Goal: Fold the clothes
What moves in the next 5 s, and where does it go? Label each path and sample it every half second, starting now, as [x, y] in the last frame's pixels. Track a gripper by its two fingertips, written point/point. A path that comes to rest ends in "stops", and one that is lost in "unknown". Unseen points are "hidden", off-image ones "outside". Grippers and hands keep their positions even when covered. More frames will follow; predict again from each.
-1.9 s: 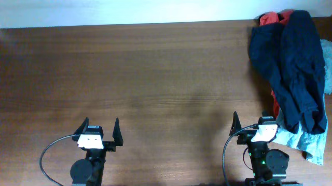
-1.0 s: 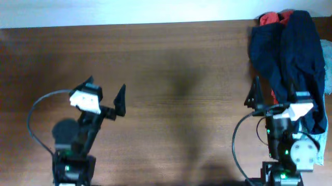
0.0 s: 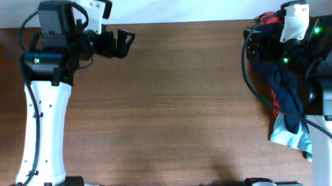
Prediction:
navy blue shorts: [293, 68] [293, 68] [293, 68] [293, 68] [293, 68] [293, 68] [293, 68] [291, 66] [284, 64] [257, 59] [218, 63]
robot's left gripper: [106, 27]/[133, 34] [110, 26]/[136, 34] [128, 30]/[153, 35] [140, 38]/[164, 43] [138, 38]/[163, 43] [146, 45]/[169, 50] [145, 45]/[169, 50] [151, 45]/[163, 48] [155, 42]/[160, 43] [144, 38]/[149, 38] [118, 42]/[121, 41]
robot's right gripper: [243, 34]/[275, 29] [242, 41]/[273, 36] outside [291, 22]/[319, 28] [282, 28]/[305, 33] [281, 34]/[296, 38] [283, 43]/[295, 46] [298, 37]/[299, 37] [316, 1]/[316, 1] outside outside

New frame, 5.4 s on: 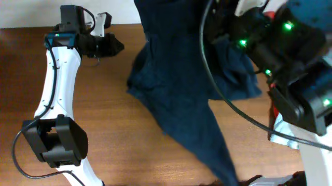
navy blue shorts: [188, 73] [191, 72] [194, 70] [195, 67] [192, 68] [186, 73] [187, 73] [185, 72] [176, 61] [161, 67] [182, 82]
robot's left gripper: [121, 48]/[123, 47] [127, 55]/[134, 55] [133, 48]/[141, 49] [153, 48]/[159, 49] [167, 40]/[171, 44] [178, 40]/[180, 47] [186, 48]/[186, 48] [137, 27]/[137, 27] [107, 19]/[107, 19] [93, 19]/[93, 19] [105, 19]/[105, 19]
robot's right gripper: outside outside outside outside outside outside outside outside outside outside [195, 7]/[195, 7]

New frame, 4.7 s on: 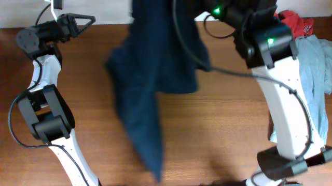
navy blue shorts: [155, 70] [201, 89] [203, 84] [203, 84] [203, 84] [203, 84] [203, 84] [203, 84] [203, 84] [203, 84] [195, 78]
robot's left gripper: [96, 19]/[96, 19] [110, 19]/[110, 19] [130, 21]/[130, 21] [132, 16]/[132, 16] [119, 10]/[119, 5] [130, 26]/[142, 26] [155, 39]/[166, 52] [156, 48]/[164, 59] [160, 57]/[168, 68] [163, 61]/[163, 61] [147, 48]/[147, 48]
robot's right gripper: outside [202, 21]/[202, 21] [237, 12]/[248, 16] outside outside/[252, 6] [234, 33]/[257, 37] [236, 43]/[259, 46] [238, 43]/[261, 46] [238, 43]/[261, 46] [238, 43]/[261, 46] [236, 42]/[259, 46]

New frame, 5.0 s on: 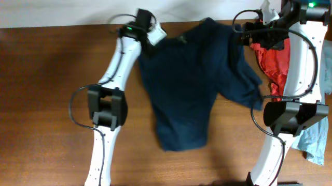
navy blue shorts: [195, 78] [154, 76] [151, 76] [149, 77] [148, 78] [145, 80] [145, 80] [145, 80] [145, 80] [146, 80] [150, 80]
robot's left gripper: [147, 48]/[147, 48] [110, 40]/[110, 40] [109, 41]/[109, 41] [109, 42]/[109, 42] stops
robot's right gripper: [236, 42]/[259, 46] [204, 50]/[227, 49] [209, 59]/[224, 59] [204, 77]/[214, 77] [202, 82]/[202, 82] [184, 94]/[190, 91] [170, 105]/[177, 100] [165, 94]/[173, 90] [201, 81]/[210, 83] [192, 89]/[200, 90] [194, 91]/[194, 91]

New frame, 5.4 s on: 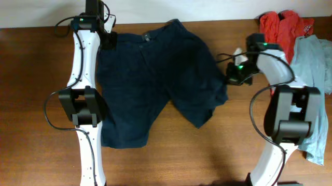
navy blue shorts: [153, 80] [161, 82] [160, 82] [159, 82] [159, 82] [160, 82] [161, 82] [167, 82] [171, 82] stops
robot's left gripper: [109, 44]/[109, 44] [110, 45]/[110, 45] [110, 45]/[110, 45] [110, 44]/[110, 44] [110, 44]/[110, 44] [102, 32]/[106, 33] [97, 25]/[102, 25] [97, 22]/[102, 23] [88, 30]/[100, 30] [56, 24]/[72, 23] [47, 25]/[63, 22]
robot's right gripper: [226, 82]/[226, 82] [244, 86]/[251, 88] [233, 69]/[251, 74] [210, 87]/[210, 87] [214, 97]/[214, 97] [217, 95]/[217, 95] [234, 74]/[234, 74] [233, 50]/[239, 50] [205, 54]/[214, 54] [170, 83]/[177, 81] [153, 128]/[159, 125]

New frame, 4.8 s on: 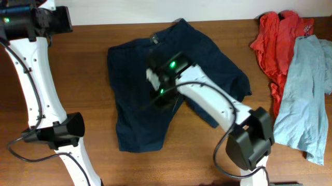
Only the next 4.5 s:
navy blue shorts: [171, 82] [171, 82] [171, 82] [171, 82] [179, 80] [186, 77] [187, 76] [187, 76] [184, 76] [179, 76]
robot's left gripper: [52, 24]/[69, 22] [47, 28]/[64, 25] [48, 28]/[64, 26] [48, 28]/[64, 26] [48, 28]/[64, 26] [56, 30]/[69, 28] [108, 49]/[121, 54] [118, 56]/[130, 64] [126, 65]/[129, 67] [121, 72]/[121, 72]
robot's right gripper: [155, 109]/[162, 106] [154, 139]/[161, 137] [160, 136]/[169, 134] [164, 134]/[165, 134] [189, 124]/[189, 124] [209, 112]/[210, 112] [209, 106]/[209, 106] stops

